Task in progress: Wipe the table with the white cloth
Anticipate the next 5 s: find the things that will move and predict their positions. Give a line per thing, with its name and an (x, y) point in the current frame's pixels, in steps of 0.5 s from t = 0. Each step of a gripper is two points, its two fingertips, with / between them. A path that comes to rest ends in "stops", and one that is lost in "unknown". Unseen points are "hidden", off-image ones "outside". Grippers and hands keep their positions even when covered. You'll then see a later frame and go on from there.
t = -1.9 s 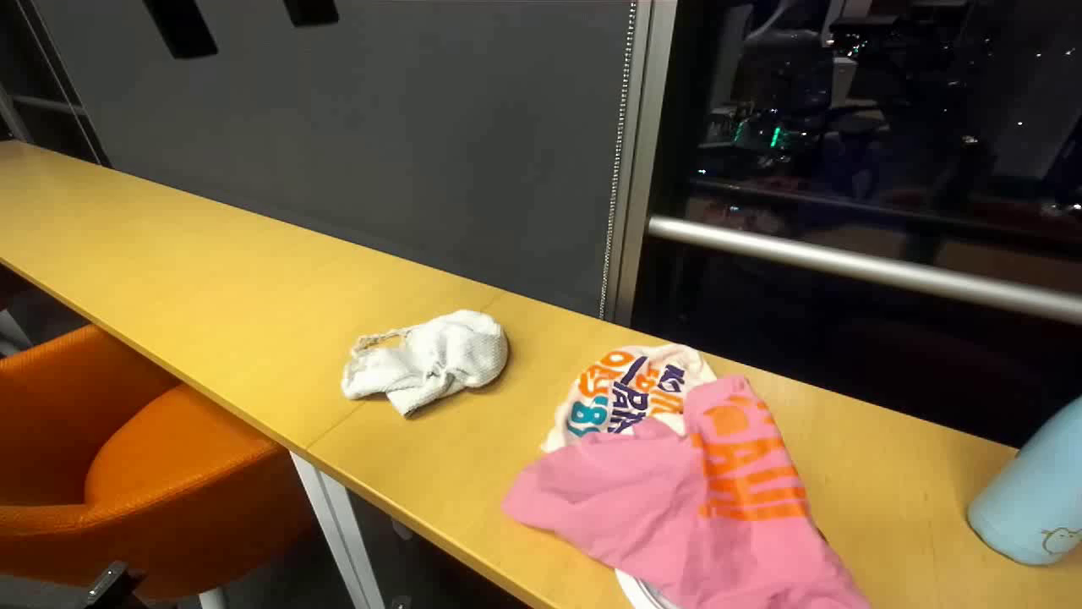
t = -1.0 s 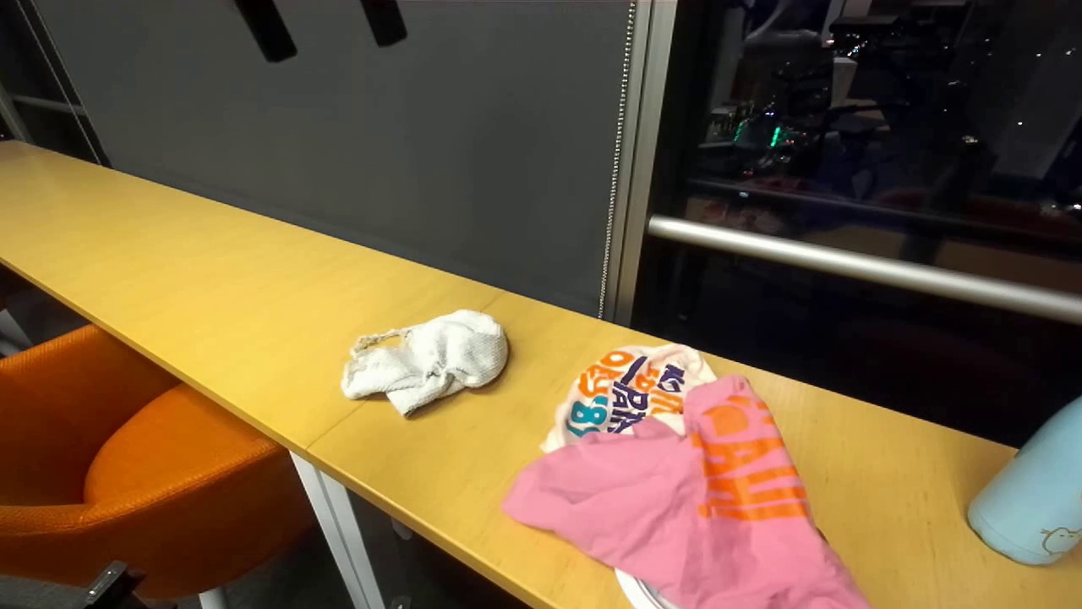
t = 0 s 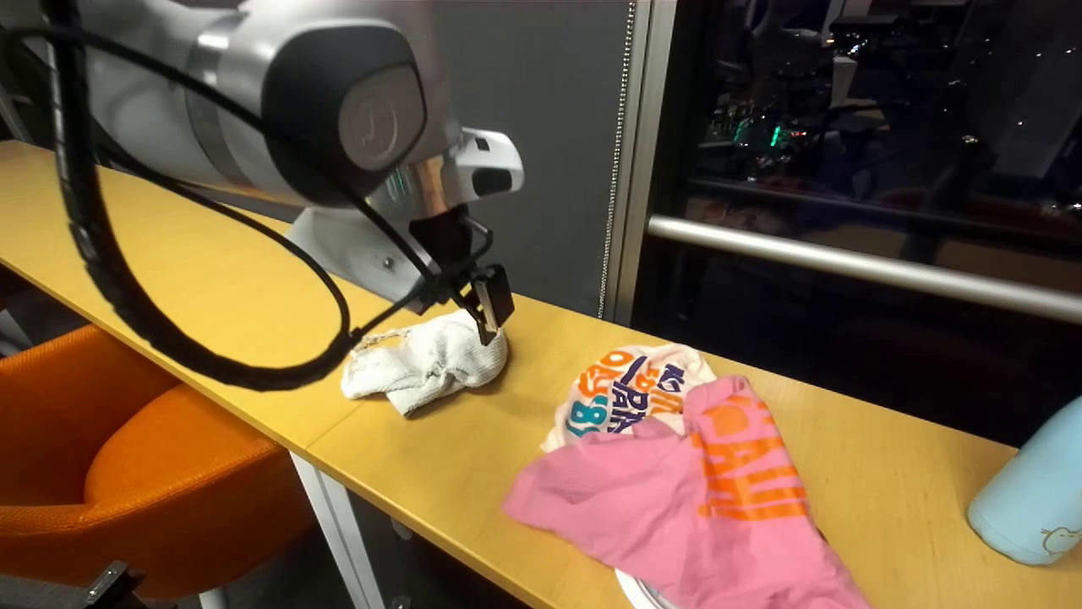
white cloth: (428, 359) (428, 359) (428, 361) (426, 369) (418, 398) (395, 420) (338, 399) (271, 373) (305, 356) (365, 341) (425, 327)
gripper: (487, 338)/(427, 312) (493, 348)/(442, 323) (487, 358)/(441, 335) (478, 362)/(458, 352) (505, 392)/(500, 390) (442, 405)/(436, 403) (392, 385)/(387, 384) (312, 347)/(307, 347) (317, 331)/(312, 331) (382, 309)/(377, 308) (466, 312)/(462, 310)

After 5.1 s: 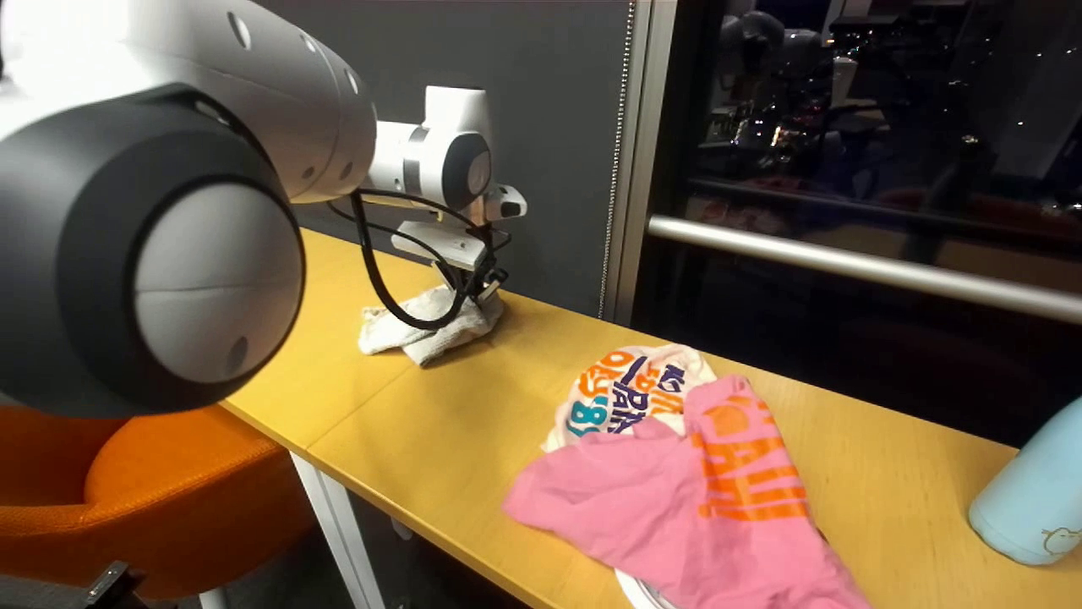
white cloth: (433, 325) (480, 332) (448, 338) (356, 348) (298, 355) (285, 378) (358, 433) (430, 480) (500, 464) (513, 410) (448, 390)
pink shirt with orange letters: (697, 511) (697, 511) (697, 511) (697, 511) (697, 511) (697, 511) (697, 511) (700, 511) (726, 506) (739, 501) (741, 499)
cream cloth with colourful letters: (632, 404) (632, 404) (632, 404) (632, 404) (632, 404) (632, 404) (632, 404) (633, 404) (665, 393) (693, 386) (700, 384)
white plate: (700, 567) (700, 567) (700, 567) (700, 567) (700, 567) (700, 567) (700, 567) (701, 568) (717, 560) (720, 548) (719, 545)
gripper: (477, 314)/(472, 313) (527, 327)/(523, 326) (493, 331)/(489, 330) (407, 332)/(402, 331) (293, 333)/(287, 333) (344, 359)/(340, 359) (417, 411)/(413, 410) (495, 498)/(490, 495) (576, 475)/(572, 472) (587, 412)/(583, 409) (489, 386)/(485, 383)

